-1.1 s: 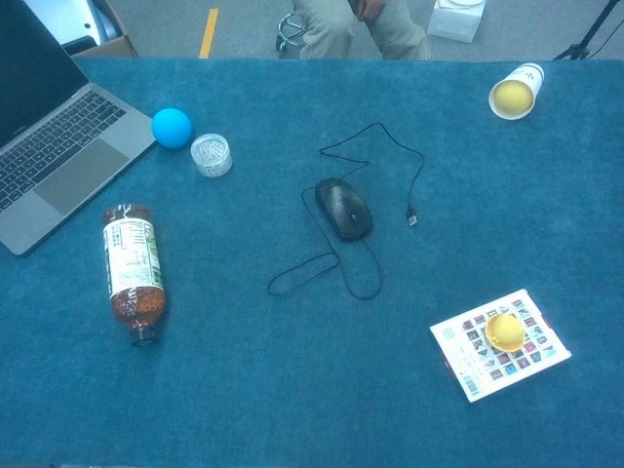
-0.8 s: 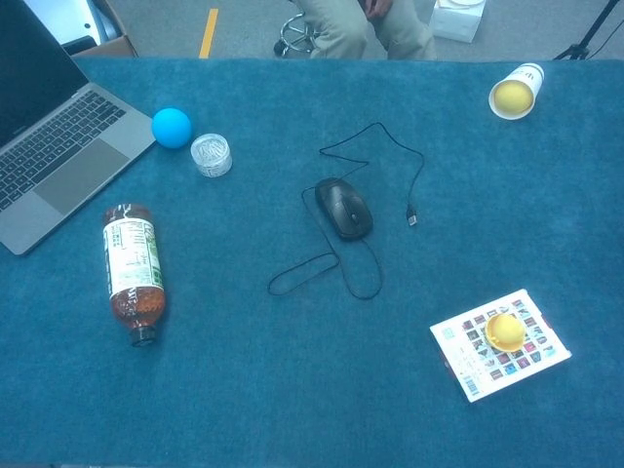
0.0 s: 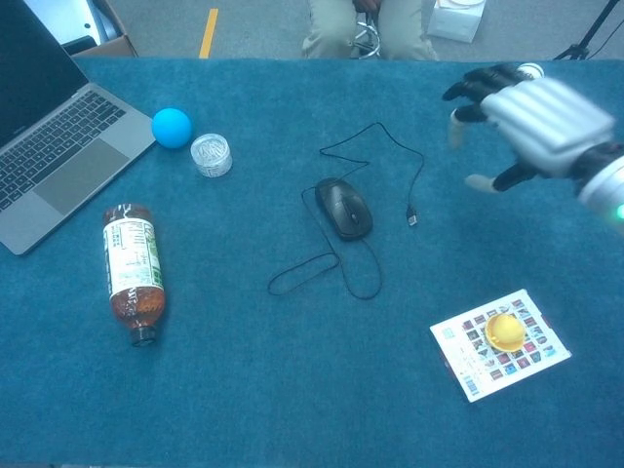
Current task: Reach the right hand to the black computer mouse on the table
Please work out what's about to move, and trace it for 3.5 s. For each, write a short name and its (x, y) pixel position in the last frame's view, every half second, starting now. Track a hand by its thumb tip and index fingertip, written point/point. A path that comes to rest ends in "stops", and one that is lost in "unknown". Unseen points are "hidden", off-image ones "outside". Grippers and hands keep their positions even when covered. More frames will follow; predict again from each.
USB plug of black mouse cable: (411, 215) (411, 215) (411, 215) (410, 215) (402, 214) (402, 212) (393, 183) (372, 127)
white five-fingered robot hand: (467, 180)/(455, 146) (420, 209)/(407, 185) (418, 221)/(406, 200) (414, 221)/(405, 203) (403, 218)/(400, 207) (403, 217)/(404, 207) (391, 189)/(396, 179) (370, 136)/(376, 122)

